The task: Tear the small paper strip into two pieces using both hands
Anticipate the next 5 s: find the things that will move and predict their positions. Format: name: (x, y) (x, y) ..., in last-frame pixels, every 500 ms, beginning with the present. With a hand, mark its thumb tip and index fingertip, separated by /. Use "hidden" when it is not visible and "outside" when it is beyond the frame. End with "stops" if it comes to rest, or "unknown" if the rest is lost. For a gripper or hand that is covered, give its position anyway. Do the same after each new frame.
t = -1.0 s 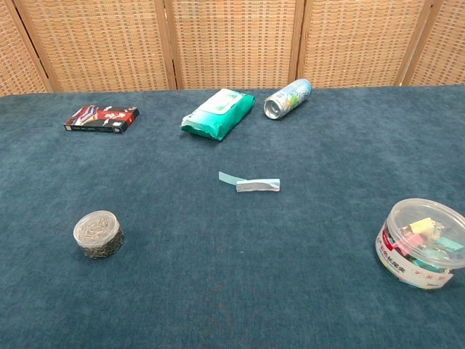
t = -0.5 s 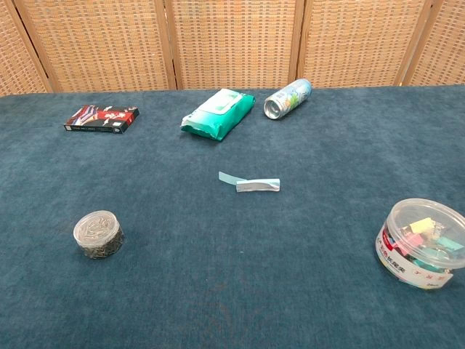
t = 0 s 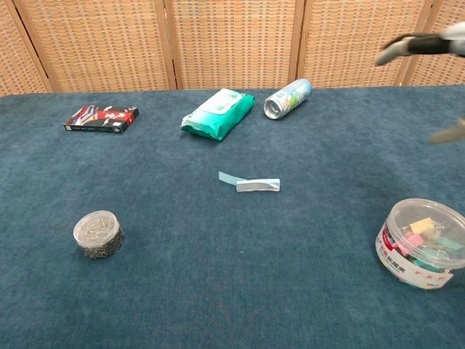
folded white and blue paper strip: (258, 185) (258, 185) (258, 185) (258, 185) (258, 185) (259, 185) (248, 158) (239, 135) (235, 123) (234, 121) (236, 118)
thin light blue paper slip: (233, 179) (233, 179) (233, 179) (233, 179) (233, 179) (233, 186) (218, 156) (207, 134) (201, 120) (201, 116) (203, 112)
left robot hand: outside outside outside outside outside outside outside (154, 124)/(174, 76) (172, 128)/(189, 85) (193, 129)/(203, 97) (203, 116)/(204, 105)
right robot hand: (430, 140)/(377, 63) (286, 153)/(267, 124) (254, 177)/(244, 156) (262, 189)/(251, 169) (265, 189)/(257, 175) (267, 185)/(264, 179) (256, 157)/(253, 151) (248, 135)/(245, 128) (243, 123)/(241, 116) (244, 121)/(241, 114) (246, 118)/(243, 111)

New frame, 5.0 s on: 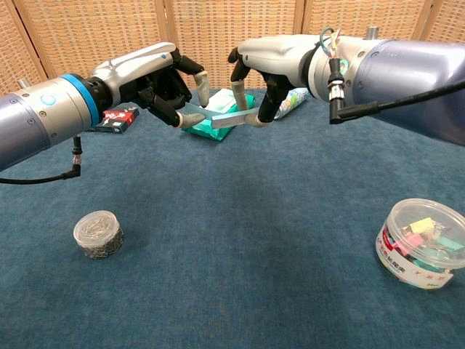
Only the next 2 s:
folded white and blue paper strip: (236, 118) (238, 114) (248, 112) (267, 156) (274, 174)
thin light blue paper slip: (203, 112) (206, 111) (182, 108) (125, 137) (117, 154)
left robot hand: (203, 116)/(204, 105) (206, 113)/(203, 107) (182, 114)/(179, 106) (108, 136)/(121, 99) (40, 132)/(55, 65)
right robot hand: (246, 118)/(243, 111) (248, 114)/(245, 107) (258, 112)/(255, 105) (282, 140)/(260, 92) (318, 130)/(288, 60)

